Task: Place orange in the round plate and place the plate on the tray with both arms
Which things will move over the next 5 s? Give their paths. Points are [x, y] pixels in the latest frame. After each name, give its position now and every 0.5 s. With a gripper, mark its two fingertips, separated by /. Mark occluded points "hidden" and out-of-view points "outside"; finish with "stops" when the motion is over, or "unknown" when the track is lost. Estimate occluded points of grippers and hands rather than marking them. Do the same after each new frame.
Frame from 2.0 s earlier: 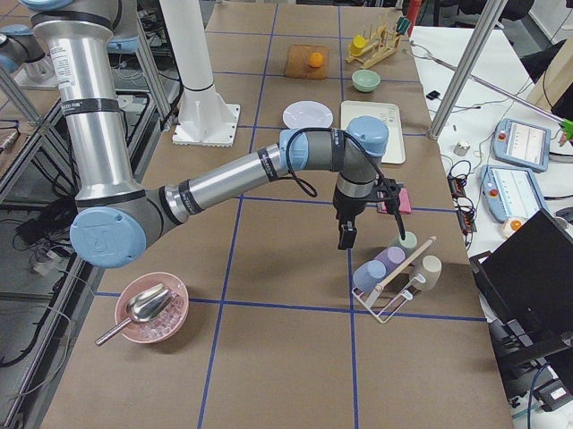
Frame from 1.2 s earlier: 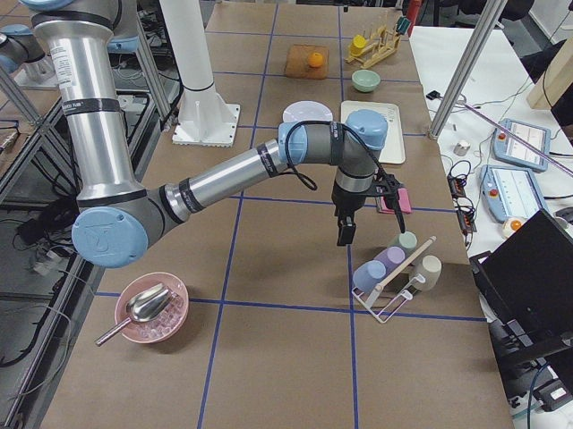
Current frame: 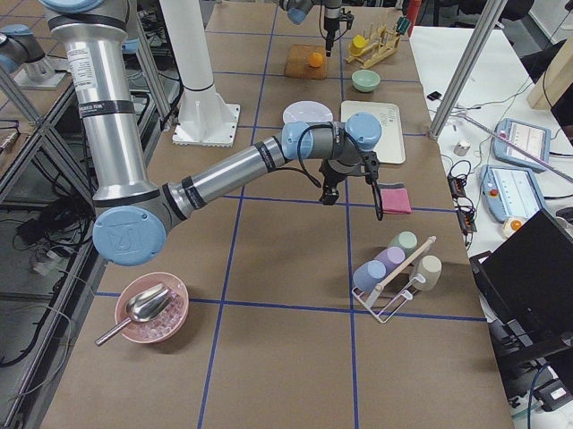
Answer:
orange: [315, 60] [315, 60] [315, 60] [317, 61] [319, 64] [321, 66] [321, 76] [314, 91] [308, 103] [312, 109] [317, 114]
robot's left gripper: [332, 47]/[330, 56] [325, 48]/[322, 57] [322, 53]/[318, 62] [319, 57]/[316, 66] [319, 59]/[316, 66] [325, 64]/[321, 71] [326, 74]/[323, 80] [318, 89]/[315, 96] [310, 102]/[307, 109] [307, 104]/[302, 114] [308, 97]/[303, 106]
robot's right gripper: [322, 174]/[323, 201] [316, 152]/[316, 179] [314, 149]/[314, 176] [313, 149]/[314, 176] [312, 145]/[314, 171] [312, 133]/[313, 158] [325, 142]/[326, 167] [334, 140]/[334, 165] [338, 138]/[339, 163] [337, 139]/[339, 164] [341, 133]/[344, 157]

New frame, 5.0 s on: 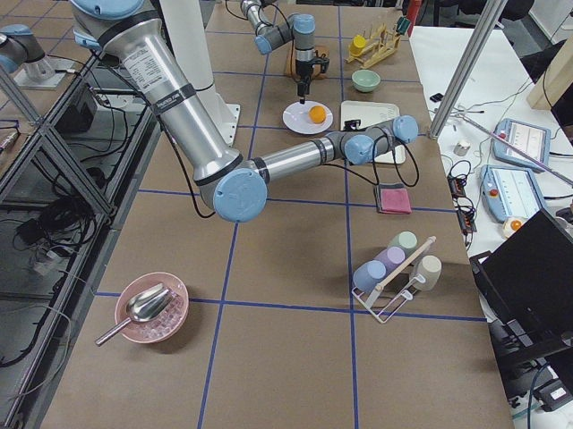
robot's left gripper: [308, 96]/[303, 105] [309, 85]/[304, 93] [311, 77]/[306, 84] [311, 72]/[306, 79] [311, 70]/[306, 77] [311, 67]/[306, 74] [310, 66]/[305, 73] [310, 65]/[305, 72] [312, 63]/[306, 70] stops
robot's right gripper: [341, 133]/[344, 157] [336, 137]/[341, 159] [326, 144]/[333, 164] [329, 127]/[333, 147] [329, 120]/[330, 140] [321, 135]/[320, 156] [320, 129]/[317, 150] [310, 120]/[304, 140] [303, 115]/[298, 134] [298, 119]/[295, 128] [297, 119]/[295, 124]

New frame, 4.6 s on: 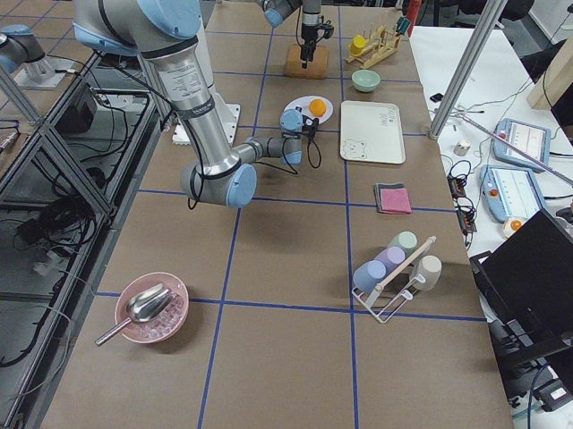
orange: [317, 107] [309, 110] [318, 108] [340, 102] [353, 107] [364, 114] [375, 121] [375, 123] stops
round white plate: [308, 112] [310, 111] [319, 110] [333, 108] [345, 113] [356, 120] [367, 127] stops
robot's left gripper: [311, 63]/[305, 69] [312, 60]/[306, 66] [312, 58]/[307, 64] [312, 57]/[307, 63] [312, 57]/[307, 63] [312, 57]/[307, 62] [312, 56]/[307, 62] [312, 56]/[306, 61] [311, 55]/[306, 60] [313, 52]/[308, 57] [314, 50]/[309, 56]
robot's right gripper: [297, 120]/[295, 127] [298, 119]/[296, 123] [308, 117]/[307, 120] [327, 105]/[326, 106] [334, 101]/[334, 102] [349, 118]/[348, 119] [357, 129]/[357, 130] [360, 126]/[354, 135] [351, 125]/[339, 143] [353, 139]/[341, 159] [342, 182]/[332, 204]

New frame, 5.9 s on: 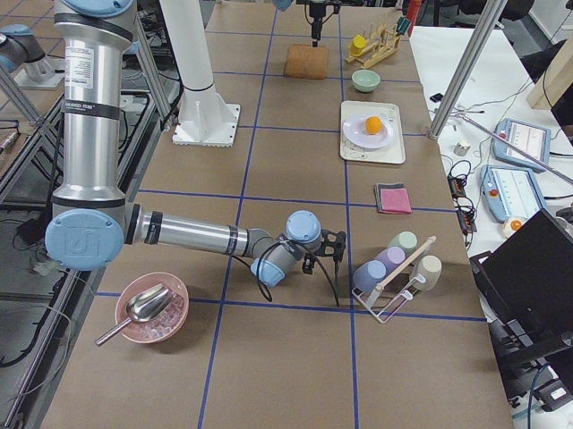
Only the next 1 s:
robot's left gripper: [321, 39]/[318, 45] [330, 21]/[328, 29] [336, 11]/[333, 20]
robot's right gripper: [314, 244]/[310, 270] [300, 263]/[296, 289] [294, 279]/[291, 307]

